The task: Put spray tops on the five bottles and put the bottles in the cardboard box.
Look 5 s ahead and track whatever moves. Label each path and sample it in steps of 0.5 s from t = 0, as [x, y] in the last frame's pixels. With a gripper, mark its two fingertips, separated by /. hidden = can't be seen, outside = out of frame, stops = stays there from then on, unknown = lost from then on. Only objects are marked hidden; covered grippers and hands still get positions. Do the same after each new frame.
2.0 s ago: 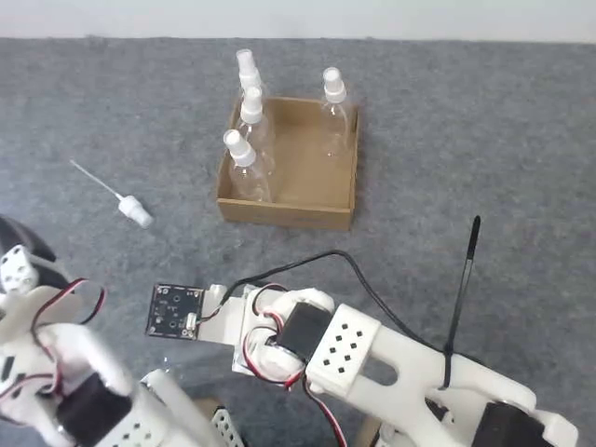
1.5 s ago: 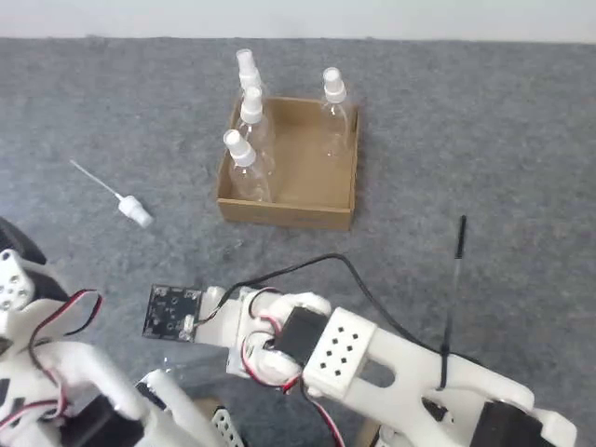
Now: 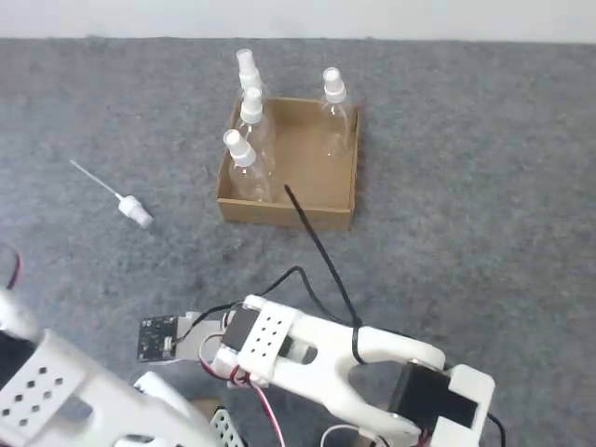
clear plastic bottle: [195, 372] [197, 367] [237, 333] [289, 306] [351, 275] [359, 303] [357, 254] [360, 246] stops
right gripper: [219, 385]/[221, 353] [223, 383]/[224, 351] [262, 351]/[264, 318] [315, 324]/[317, 291] [377, 294]/[381, 261] [387, 313]/[382, 279] [392, 275]/[389, 233] [405, 261]/[426, 225] [414, 246]/[454, 226] [403, 233]/[451, 234] [379, 228]/[423, 243]

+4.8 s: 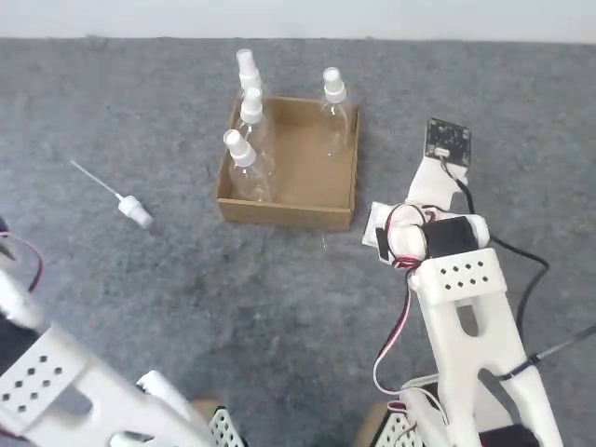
clear plastic bottle: [361, 242] [361, 242] [361, 242] [362, 244] [370, 256] [378, 271] [408, 288] [399, 286] stops
right gripper: [384, 233]/[429, 242] [372, 222]/[413, 245] [366, 222]/[399, 252] [364, 223]/[394, 255] [376, 236]/[403, 261] [387, 250]/[413, 266] [389, 265]/[423, 267] [376, 267]/[413, 262] [372, 264]/[415, 261] [376, 270]/[417, 268] [374, 267]/[415, 266]

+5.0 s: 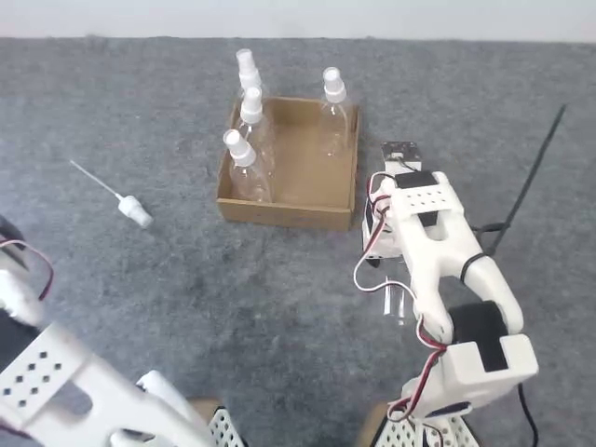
clear plastic bottle: [395, 284] [391, 284] [376, 281] [355, 278] [338, 279] [338, 283] stops
white spray top with tube: [121, 199] [121, 199] [121, 199] [121, 199] [121, 199] [121, 199] [121, 199] [120, 202] [117, 207] [115, 218] [111, 244]
left gripper: [0, 237]/[0, 216] [0, 237]/[0, 216] [0, 241]/[5, 220] [8, 241]/[29, 220] [30, 233]/[70, 213] [49, 221]/[87, 201] [59, 206]/[95, 184] [65, 204]/[101, 182] [69, 211]/[105, 191] [73, 224]/[109, 206] [67, 259]/[104, 243]
right gripper: [374, 267]/[415, 266] [370, 273]/[408, 270] [353, 265]/[392, 260] [329, 263]/[370, 251] [308, 268]/[351, 251] [308, 271]/[351, 255] stops

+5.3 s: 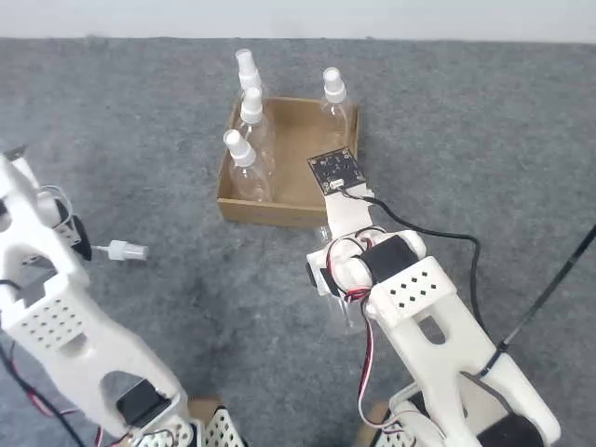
white spray top with tube: [109, 249] [109, 249] [106, 253] [109, 261] [110, 264] [110, 264] [111, 264] hidden hidden hidden hidden
left gripper: [54, 274]/[90, 259] [25, 243]/[61, 225] [25, 271]/[61, 254] [35, 287]/[74, 278] [41, 274]/[83, 277] [67, 261]/[105, 270] [94, 249]/[128, 263] [108, 244]/[137, 258] [113, 244]/[137, 254] [118, 244]/[137, 250] [112, 236]/[131, 242]

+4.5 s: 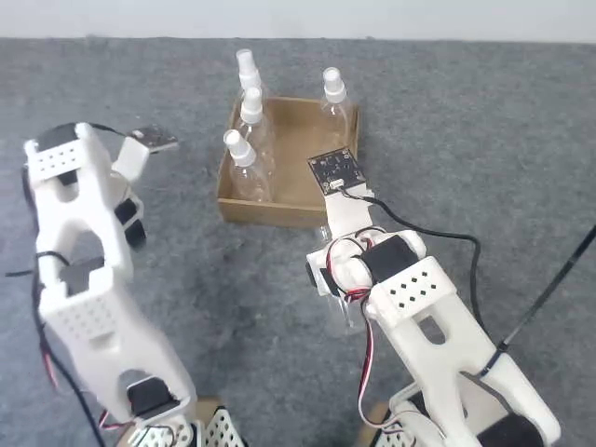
clear plastic bottle: [341, 283] [341, 274] [341, 265] [342, 258] [343, 252] [324, 256] [305, 266] [288, 279] [283, 280] stops
white spray top with tube: hidden hidden hidden hidden [162, 240] [176, 212] [183, 198] [183, 200] [195, 210] [199, 207] [197, 202]
left gripper: [118, 244]/[137, 250] [112, 236]/[131, 242] [106, 228]/[126, 234] [127, 210]/[149, 215] [155, 190]/[178, 193] [168, 163]/[197, 165] [165, 156]/[199, 157] [154, 163]/[190, 163] [161, 174]/[201, 176] [163, 173]/[204, 172] [159, 170]/[202, 168]
right gripper: [311, 272]/[354, 256] [311, 266]/[355, 249] [311, 260]/[356, 243] [312, 254]/[357, 236] [314, 247]/[359, 229] [296, 256]/[338, 232] [276, 271]/[314, 239] [259, 287]/[291, 249] [254, 286]/[284, 247] stops

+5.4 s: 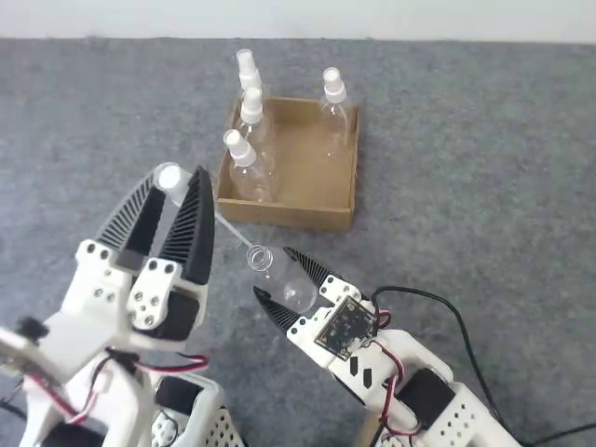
clear plastic bottle: [283, 279] [283, 279] [283, 279] [285, 278] [295, 264] [295, 262] [295, 257] stops
white spray top with tube: [196, 198] [205, 202] [218, 207] [242, 218] [277, 233] stops
left gripper: [156, 168]/[200, 166] [170, 169]/[211, 167] [187, 172]/[225, 171] [218, 183]/[251, 184] [264, 197]/[292, 207] [262, 198]/[292, 209] [257, 196]/[296, 210] [238, 187]/[284, 200] [216, 177]/[263, 185] stops
right gripper: [253, 286]/[284, 247] [253, 286]/[284, 247] [253, 286]/[284, 247] [254, 285]/[285, 246] [261, 270]/[297, 231] [261, 268]/[297, 230] [263, 260]/[298, 223] stops

